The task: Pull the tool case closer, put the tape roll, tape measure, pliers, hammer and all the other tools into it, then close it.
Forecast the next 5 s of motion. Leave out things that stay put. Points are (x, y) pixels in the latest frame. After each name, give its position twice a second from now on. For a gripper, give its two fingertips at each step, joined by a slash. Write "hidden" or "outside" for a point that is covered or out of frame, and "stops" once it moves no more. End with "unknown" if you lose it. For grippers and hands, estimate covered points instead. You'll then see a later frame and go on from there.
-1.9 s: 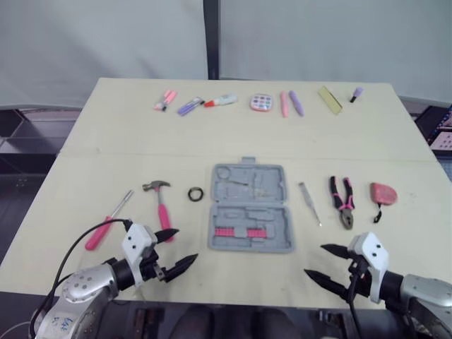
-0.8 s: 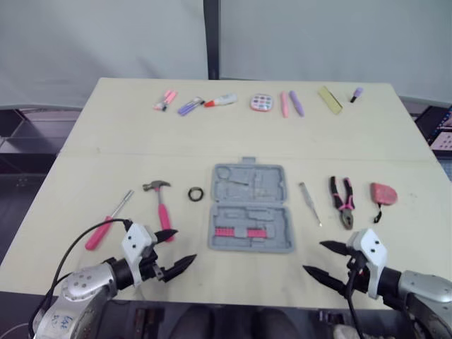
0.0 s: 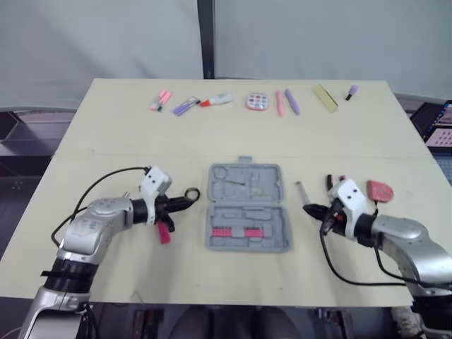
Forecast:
gray tool case: (248, 207) (248, 207) (248, 207) (248, 207) (248, 207) (251, 219) (249, 237) (249, 251) (249, 260) (249, 265) (249, 265)
left gripper: (195, 200)/(195, 202) (203, 208)/(203, 209) (209, 206)/(209, 208) (215, 201)/(215, 202) (216, 201)/(216, 202) (218, 211)/(218, 213) (215, 228)/(215, 230) (212, 242)/(212, 244) (212, 250)/(212, 252) (212, 255)/(212, 256) (211, 256)/(211, 257)
right gripper: (304, 206)/(303, 208) (299, 203)/(299, 205) (288, 201)/(288, 203) (280, 201)/(280, 203) (279, 202)/(279, 203) (282, 214)/(282, 215) (282, 231)/(282, 232) (283, 244)/(283, 245) (284, 252)/(284, 254) (285, 258)/(285, 259) (285, 258)/(285, 259)

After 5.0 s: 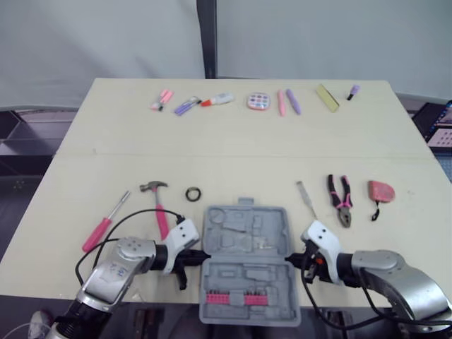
left gripper: (211, 256)/(211, 257) (206, 251)/(206, 253) (188, 249)/(189, 252) (168, 250)/(179, 274) (160, 252)/(175, 285) (159, 251)/(174, 283) (162, 243)/(176, 276) (164, 228)/(174, 262) (163, 207)/(165, 239) (168, 198)/(163, 220) (183, 197)/(176, 217)
right gripper: (285, 258)/(285, 259) (295, 253)/(295, 254) (310, 255)/(310, 256) (323, 258)/(314, 277) (327, 259)/(314, 287) (326, 258)/(314, 286) (324, 252)/(310, 280) (320, 246)/(305, 276) (316, 241)/(301, 271) (321, 237)/(307, 267) (332, 239)/(318, 269)

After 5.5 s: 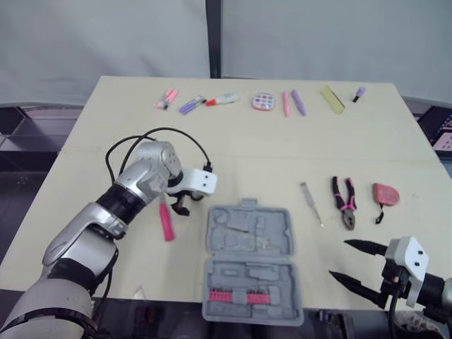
black tape roll: (196, 194) (196, 194) (198, 194) (198, 194) (201, 196) (211, 201) (218, 207) (218, 215) stops
left gripper: (198, 196)/(189, 214) (198, 197)/(191, 213) (199, 196)/(196, 213) (198, 198)/(196, 202) (201, 200)/(200, 204) (213, 206)/(212, 210) (221, 212)/(219, 216) (222, 219)/(220, 223) (222, 217)/(220, 221) (223, 216)/(221, 220) (223, 213)/(222, 219)
right gripper: (343, 241)/(328, 271) (346, 243)/(331, 273) (348, 242)/(332, 271) (349, 242)/(332, 271) (349, 240)/(332, 269) (350, 240)/(332, 269) (348, 242)/(330, 271) (349, 245)/(329, 274) (349, 247)/(329, 275) stops

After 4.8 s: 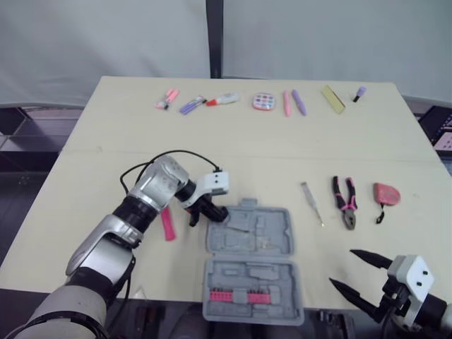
left gripper: (225, 217)/(222, 221) (221, 207)/(222, 217) (219, 199)/(223, 214) (219, 202)/(223, 212) (221, 201)/(223, 210) (225, 199)/(226, 217) (226, 202)/(228, 213) (226, 205)/(227, 218) (225, 207)/(226, 220) (224, 208)/(225, 221) (212, 211)/(214, 223)
right gripper: (350, 250)/(329, 278) (350, 249)/(329, 277) (349, 247)/(328, 274) (349, 240)/(327, 268) (348, 239)/(327, 268) (349, 240)/(328, 268) (350, 241)/(328, 269) (350, 241)/(329, 269) (350, 241)/(329, 269) stops

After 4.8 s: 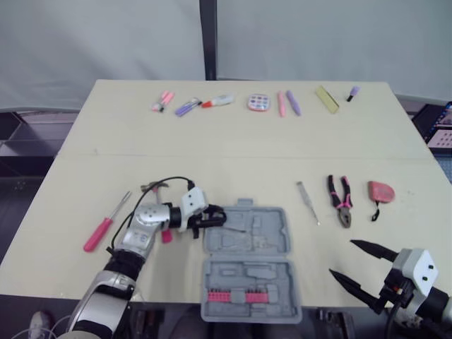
left gripper: (223, 209)/(225, 222) (194, 215)/(198, 226) (163, 249)/(176, 271) (157, 262)/(173, 292) (169, 248)/(183, 280) (180, 234)/(193, 268) (195, 219)/(206, 253) (208, 205)/(218, 239) stops
right gripper: (350, 240)/(328, 268) (342, 238)/(322, 266) (335, 247)/(318, 276) (336, 250)/(319, 278) (342, 244)/(323, 270) (349, 238)/(327, 262) (370, 228)/(344, 243) (395, 216)/(363, 221) (392, 211)/(362, 214) (388, 205)/(361, 207) (384, 201)/(362, 201)

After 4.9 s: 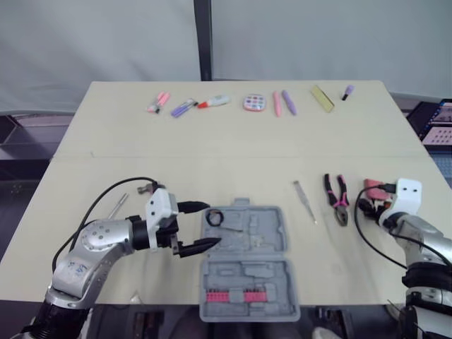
pink tape measure: (378, 191) (381, 192) (374, 208) (361, 234) (355, 250) (352, 255) stops
left gripper: (210, 206)/(221, 239) (210, 206)/(222, 239) (213, 209)/(223, 243) (216, 210)/(226, 245) (220, 217)/(228, 253) (216, 234)/(220, 272) (214, 239)/(217, 278) (214, 239)/(216, 278) (215, 239)/(218, 278) (216, 230)/(219, 272) (214, 229)/(217, 271)
right gripper: (386, 201)/(359, 201) (379, 201)/(370, 201) (374, 219)/(369, 219) (360, 245)/(355, 246) (353, 263)/(348, 264) (353, 270)/(348, 271) (354, 275)/(349, 276) (357, 276)/(347, 280) (370, 280)/(340, 299) (391, 242)/(369, 265) (369, 241)/(365, 271)

